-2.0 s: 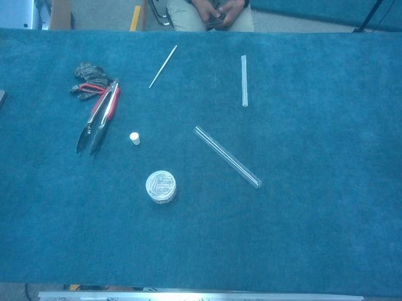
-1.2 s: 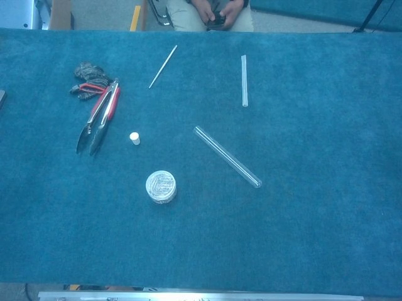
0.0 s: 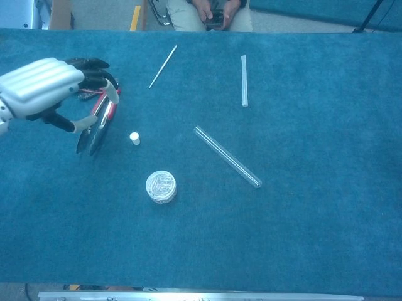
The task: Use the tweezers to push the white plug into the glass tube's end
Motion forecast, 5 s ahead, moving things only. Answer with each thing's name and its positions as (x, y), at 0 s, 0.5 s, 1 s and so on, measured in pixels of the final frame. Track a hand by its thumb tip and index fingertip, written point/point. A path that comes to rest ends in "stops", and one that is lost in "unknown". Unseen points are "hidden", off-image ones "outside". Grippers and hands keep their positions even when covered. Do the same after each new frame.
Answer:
white plug: (135, 139) (135, 139) (135, 139) (135, 139) (135, 139) (135, 138) (135, 134) (126, 118) (115, 107) (108, 106) (103, 109)
left robot hand: (97, 118)/(117, 102) (109, 127)/(126, 109) (122, 136)/(135, 123) (126, 141)/(137, 129) (131, 144)/(141, 134) (131, 142)/(139, 134) (132, 137)/(139, 129) (122, 122)/(131, 114) (111, 110)/(120, 102) (103, 110)/(113, 101) (99, 113)/(108, 104)
right robot hand: outside outside outside outside outside outside outside (371, 97)/(367, 35) (300, 119)/(290, 73) (258, 136)/(245, 96) (247, 149)/(239, 117)

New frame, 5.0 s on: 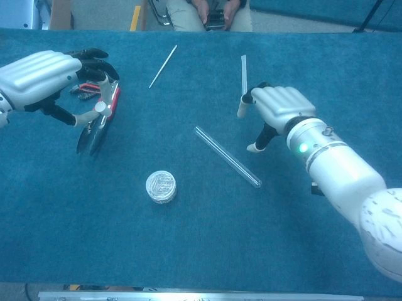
white plug: (103, 109) (99, 110) (96, 109) (93, 106) (91, 105) (91, 105) (91, 107) (90, 108) (88, 107) stops
glass test tube: (227, 157) (227, 157) (227, 157) (227, 155) (224, 144) (218, 137) (215, 142) (215, 143) (215, 144) (215, 143) (217, 138)
left robot hand: (99, 113)/(108, 103) (95, 114)/(104, 105) (92, 113)/(101, 104) (88, 111)/(98, 102) (87, 109)/(96, 101) (87, 109)/(96, 100) (86, 111)/(96, 102) (86, 112)/(95, 103) (83, 112)/(93, 103) (81, 111)/(91, 102) (81, 109)/(91, 101)
right robot hand: (248, 148)/(240, 116) (234, 157)/(230, 129) (226, 161)/(223, 136) (219, 159)/(216, 141) (215, 146)/(212, 138) (210, 139)/(207, 132) (210, 141)/(207, 134) (213, 145)/(209, 137) (212, 149)/(208, 139) (209, 149)/(206, 139) (211, 143)/(208, 136)

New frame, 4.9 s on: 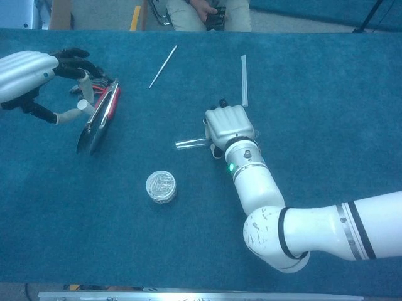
white plug: (87, 107) (83, 98) (76, 65) (71, 40) (75, 37) (80, 32) (84, 34) (85, 36) (87, 39) (92, 40) (95, 41)
glass test tube: (217, 140) (214, 131) (207, 109) (183, 98) (163, 89) (147, 81) (143, 73) (144, 73) (144, 73) (143, 73) (142, 75)
left robot hand: (82, 111)/(92, 102) (77, 102)/(88, 94) (70, 69)/(81, 59) (65, 43)/(76, 33) (70, 40)/(80, 30) (75, 35)/(84, 26) (79, 37)/(87, 28) (80, 39)/(89, 30) (82, 42)/(91, 33) (87, 43)/(96, 35) (90, 44)/(99, 35)
right robot hand: (212, 145)/(209, 138) (207, 135)/(203, 128) (202, 112)/(198, 103) (182, 102)/(177, 93) (161, 93)/(157, 84) (146, 86)/(142, 76) (142, 78)/(139, 68) (143, 77)/(140, 68) (143, 77)/(140, 68) (141, 78)/(138, 69) (140, 80)/(137, 71)

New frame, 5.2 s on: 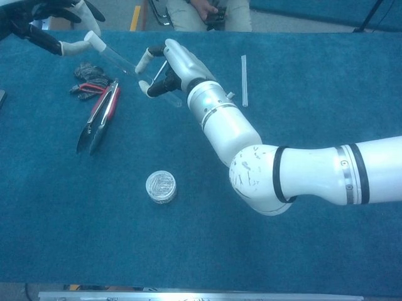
white plug: (95, 41) (99, 42) (99, 43) (101, 44) (103, 46) (110, 59) (138, 92) (150, 129) (144, 142) (143, 137) (143, 137)
glass test tube: (141, 77) (141, 75) (141, 76) (143, 75) (144, 74) (156, 76) (185, 95) (194, 122) (185, 130) (182, 125) (182, 125)
left robot hand: (90, 45)/(99, 36) (94, 46)/(102, 37) (94, 47)/(102, 38) (97, 48)/(105, 39) (99, 49)/(108, 41) (80, 50)/(100, 15) (45, 41)/(67, 3) (11, 28)/(28, 0) outside outside outside
right robot hand: (140, 82)/(137, 72) (139, 81)/(136, 72) (139, 81)/(136, 72) (140, 78)/(137, 69) (141, 77)/(138, 68) (154, 80)/(150, 71) (180, 99)/(176, 91) (189, 127)/(185, 120) (186, 134)/(178, 118) (226, 106)/(212, 75) (280, 80)/(266, 42)

